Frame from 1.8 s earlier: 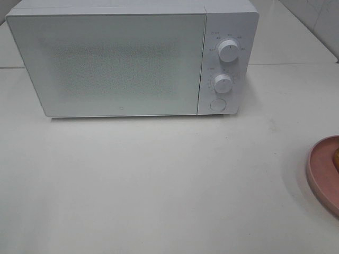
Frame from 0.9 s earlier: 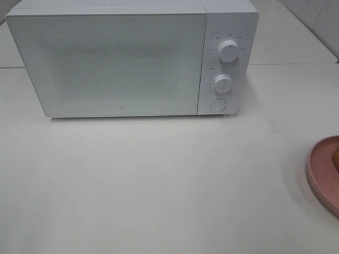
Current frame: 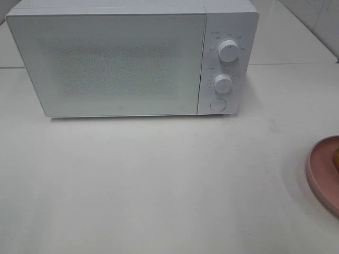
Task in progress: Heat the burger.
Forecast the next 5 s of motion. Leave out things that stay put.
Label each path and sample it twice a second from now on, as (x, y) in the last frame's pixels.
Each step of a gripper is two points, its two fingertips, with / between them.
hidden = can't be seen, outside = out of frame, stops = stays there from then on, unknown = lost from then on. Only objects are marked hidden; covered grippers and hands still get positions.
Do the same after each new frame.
black robot gripper: outside outside (328, 58)/(332, 57) (296, 75)/(299, 74) (261, 97)/(265, 96) (242, 109)/(246, 108) (250, 106)/(253, 107) (255, 108)/(256, 111) (245, 109)/(246, 113) (229, 111)/(230, 114) (220, 109)/(220, 113)

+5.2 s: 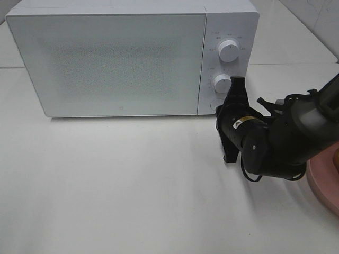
white microwave door: (112, 66) (112, 66) (112, 66) (112, 66) (111, 73) (91, 91) (66, 112) (40, 132) stops
black robot gripper: (218, 107)/(218, 111) (217, 104)/(218, 108) (216, 102)/(217, 105) (214, 102)/(215, 105) (214, 101)/(215, 104) (214, 101)/(215, 105) (214, 101)/(215, 105) (214, 102)/(215, 105) (210, 111)/(211, 114) (227, 133)/(234, 135) (259, 161)/(275, 162)

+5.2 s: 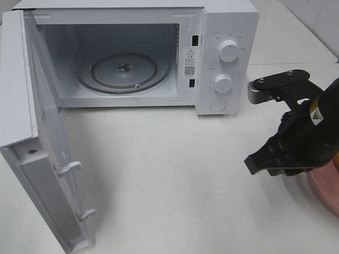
pink plate: (326, 175) (326, 175) (326, 175) (326, 175) (326, 175) (326, 175) (326, 175) (327, 174) (328, 171) (330, 164) (331, 159)
black robot gripper: (271, 173)/(291, 173) (295, 178)/(315, 175) (301, 188)/(323, 173) (297, 199)/(324, 180) (296, 204)/(326, 188) (304, 202)/(329, 193) (314, 199)/(325, 190) (319, 202)/(328, 193) (324, 201)/(331, 192) (330, 194)/(334, 186) (332, 191)/(336, 184)

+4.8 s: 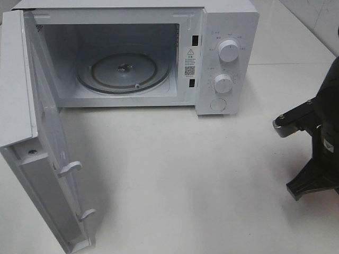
pink plate: (331, 159) hidden (324, 161) (314, 166) (299, 162) (274, 155) (237, 145) (221, 139) (205, 133) (189, 128) (173, 123)
burger: hidden hidden hidden hidden (298, 129) (269, 120) (222, 120) (204, 117) (185, 113) (167, 110) (154, 106)
black robot gripper: (333, 189)/(336, 183) (330, 193)/(335, 186) (322, 202)/(326, 194) (306, 199)/(309, 192) (293, 187)/(296, 178) (276, 170)/(279, 160) (249, 142)/(254, 129) (236, 134)/(239, 121) (222, 125)/(224, 113) (208, 116)/(210, 105) (201, 107)/(203, 96)

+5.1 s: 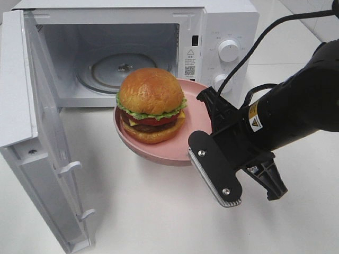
pink plate: (169, 122) (163, 119) (154, 114) (140, 99) (131, 89) (130, 85) (127, 78) (126, 72) stops
burger: (151, 105) (144, 104) (134, 99) (120, 85) (112, 74) (112, 69) (110, 63) (110, 55) (108, 52) (109, 54) (110, 55)
black robot gripper: (199, 105)/(201, 94) (194, 103)/(195, 93) (182, 100)/(183, 90) (163, 86)/(164, 77) (150, 76)/(151, 67) (144, 70)/(146, 61) (139, 63)/(140, 55) (136, 59)/(138, 50) (133, 56)/(135, 48) (133, 61)/(135, 52) (133, 80)/(136, 63)

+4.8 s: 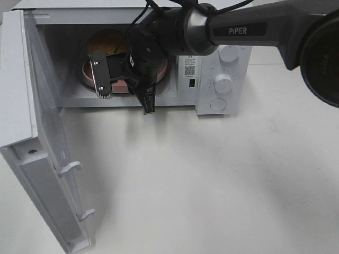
black robot gripper: (132, 66)/(135, 55) (134, 102)/(139, 75) (146, 110)/(157, 95) (157, 118)/(175, 115) (169, 126)/(193, 135) (208, 134)/(236, 154) (255, 154)/(290, 181) outside outside outside outside

